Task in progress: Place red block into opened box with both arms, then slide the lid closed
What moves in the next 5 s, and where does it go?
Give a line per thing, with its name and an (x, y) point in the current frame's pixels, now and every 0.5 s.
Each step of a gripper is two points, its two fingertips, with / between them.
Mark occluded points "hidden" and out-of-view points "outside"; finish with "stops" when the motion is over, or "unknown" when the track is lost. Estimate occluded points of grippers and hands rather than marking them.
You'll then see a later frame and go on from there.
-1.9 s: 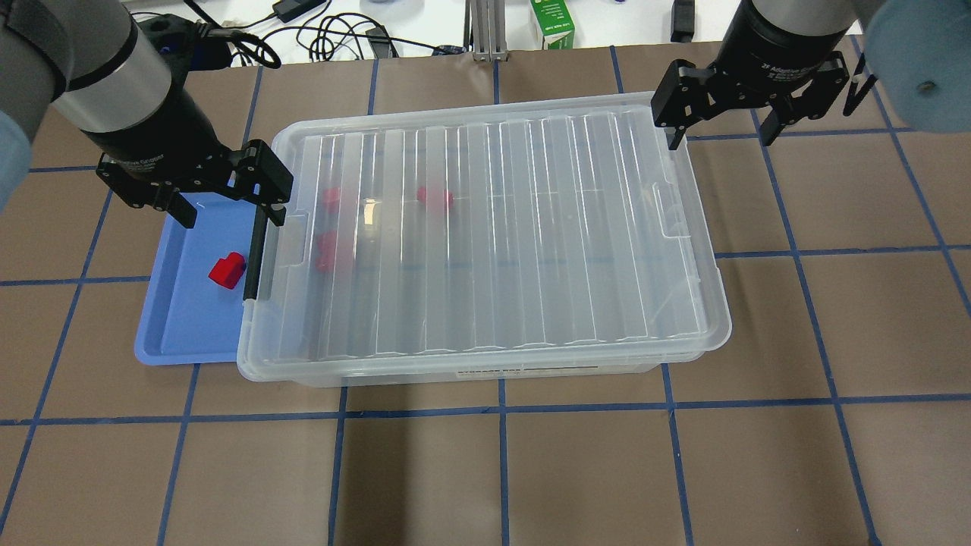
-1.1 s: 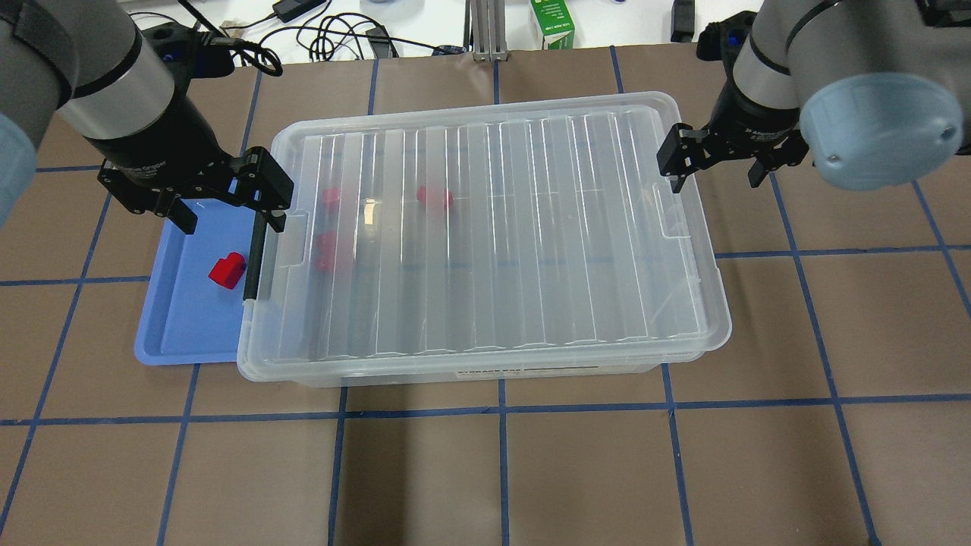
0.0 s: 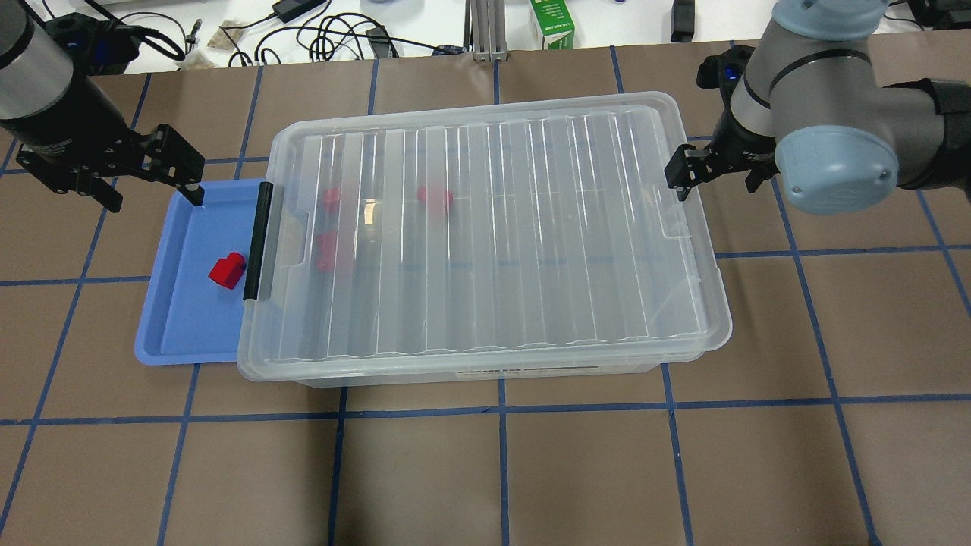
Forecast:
clear plastic lid: (479, 232) (509, 230) (539, 227) (568, 226) (595, 226) (615, 228) (634, 228) (640, 228) (644, 228) stops
red block: (228, 270) (228, 270) (228, 270) (228, 270) (228, 270) (228, 270) (226, 273) (211, 255) (214, 227) (234, 190) (260, 174)
robot's left gripper: (124, 206)/(200, 200) (77, 221)/(148, 214) (118, 219)/(175, 225) (157, 232)/(204, 243) (187, 252)/(230, 262) (202, 262)/(243, 271) (210, 269)/(248, 277) (220, 268)/(236, 271) (188, 219)/(205, 222) (185, 169)/(206, 169) (279, 180)/(303, 178)
robot's right gripper: (683, 193)/(747, 187) (718, 190)/(782, 182) (743, 186)/(807, 178) (767, 186)/(833, 178) (798, 188)/(864, 179) (826, 190)/(893, 180) (841, 191)/(909, 182) (845, 191)/(913, 181) (849, 190)/(918, 181) (864, 189)/(934, 181) (892, 159)/(969, 151)

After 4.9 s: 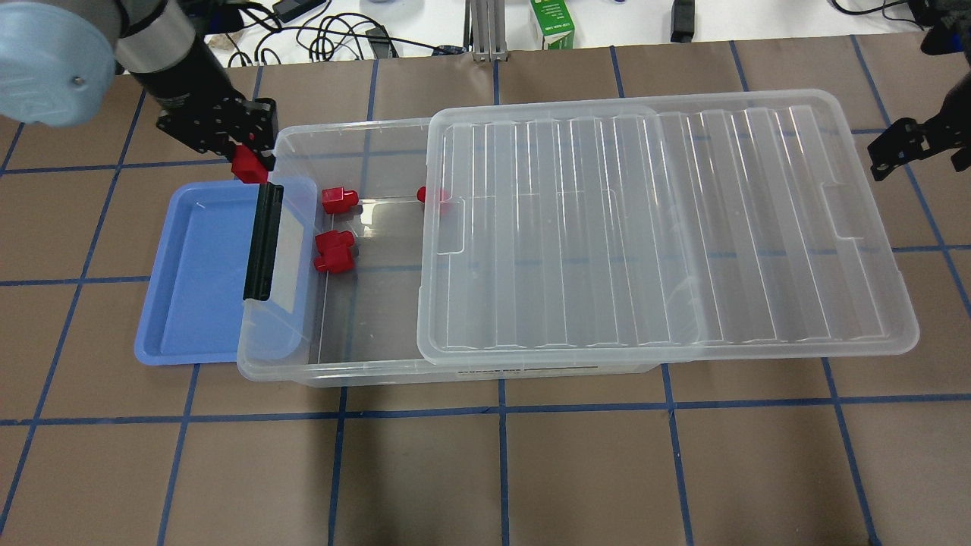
red block: (249, 164) (287, 197) (324, 230) (356, 258) (366, 263) (375, 268) stops
robot's left gripper: (248, 169)/(272, 167) (323, 213)/(347, 210) (345, 251)/(366, 249) (355, 265)/(375, 264) (365, 272)/(385, 271) (373, 275)/(393, 274) (365, 273)/(401, 271) (346, 253)/(399, 251) (312, 214)/(374, 212) (257, 180)/(327, 177) (196, 186)/(274, 181)
robot's right gripper: (879, 173)/(954, 165) (922, 140)/outside (844, 127)/(932, 125) (698, 142)/(782, 142) (684, 146)/(767, 145) (684, 143)/(768, 143) (685, 144)/(768, 143) (695, 144)/(779, 141) (696, 143)/(780, 140) (724, 129)/(809, 123) (876, 123)/(961, 110)

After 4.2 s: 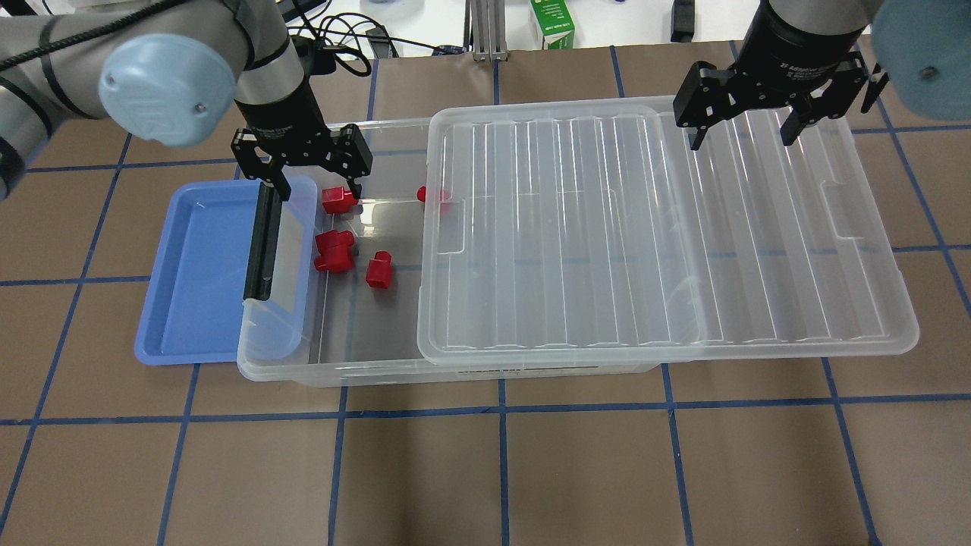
clear plastic lid: (651, 228) (651, 228) (651, 228) (651, 228) (651, 228) (648, 227) (637, 226) (597, 226) (549, 227) (507, 230) (485, 231)
robot's left gripper: (294, 200)/(359, 197) (236, 177)/(309, 173) (186, 189)/(266, 184) (187, 220)/(268, 214) (187, 230)/(268, 223) (187, 231)/(267, 225) (186, 226)/(265, 221) (188, 225)/(268, 220) (189, 235)/(269, 229) (191, 244)/(270, 238) (187, 245)/(266, 239)
robot's right gripper: (697, 142)/(781, 139) (764, 122)/(849, 113) (926, 129)/outside (948, 170)/outside (899, 212)/(964, 204) (887, 222)/(951, 216) (870, 223)/(935, 220) (830, 220)/(893, 216) (776, 213)/(840, 212) (729, 208)/(793, 208) (707, 206)/(771, 203)

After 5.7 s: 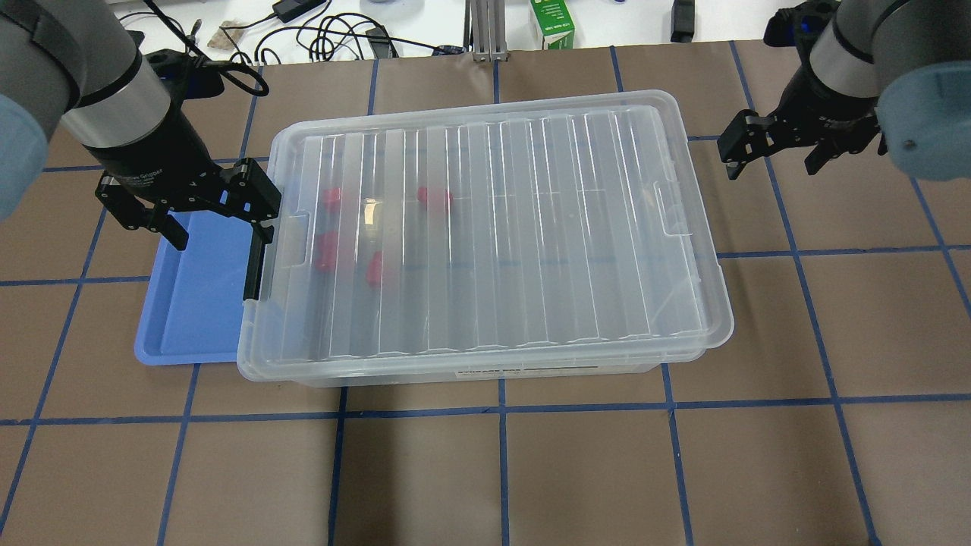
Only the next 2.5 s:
robot's right gripper: (733, 172)/(805, 168) (766, 166)/(855, 165) (693, 160)/(782, 159) (679, 158)/(766, 155) stops

